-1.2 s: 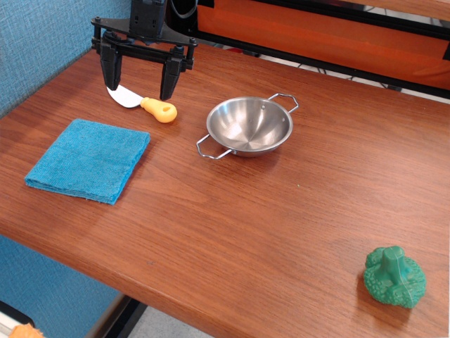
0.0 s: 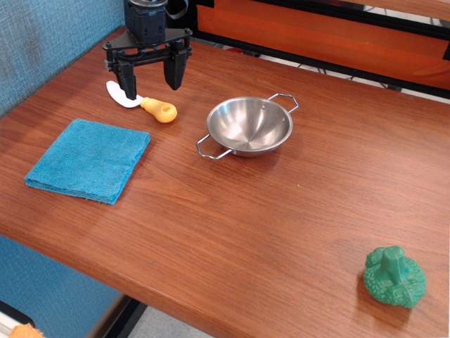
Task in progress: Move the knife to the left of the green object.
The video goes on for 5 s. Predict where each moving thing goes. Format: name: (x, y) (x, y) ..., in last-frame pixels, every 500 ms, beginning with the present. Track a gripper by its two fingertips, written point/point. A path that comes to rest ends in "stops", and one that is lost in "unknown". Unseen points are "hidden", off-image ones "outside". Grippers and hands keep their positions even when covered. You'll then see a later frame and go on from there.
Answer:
toy knife with yellow handle: (142, 103) (142, 103) (142, 103) (143, 102) (139, 98) (141, 92) (165, 79) (208, 106) (248, 157) (277, 203) (295, 234)
black robot gripper: (131, 99)/(175, 89) (142, 110)/(180, 96) (142, 123)/(177, 107) (147, 123)/(172, 110) (142, 116)/(166, 108) (139, 108)/(164, 106) (151, 99)/(179, 104) (180, 127)/(208, 139) (212, 175)/(239, 193) (243, 218)/(270, 240) (265, 251)/(293, 273)

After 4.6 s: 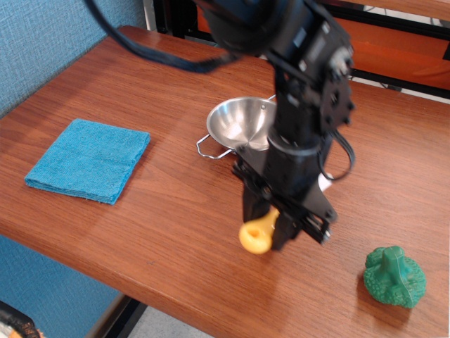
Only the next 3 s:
toy knife with yellow handle: (285, 212) (294, 234) (288, 236) (281, 238) stops
black robot gripper: (251, 227)/(278, 249) (261, 245)/(292, 268) (242, 218)/(284, 243) (223, 191)/(276, 219) (252, 149)/(306, 180) (294, 112)/(345, 143) (316, 109)/(368, 135)

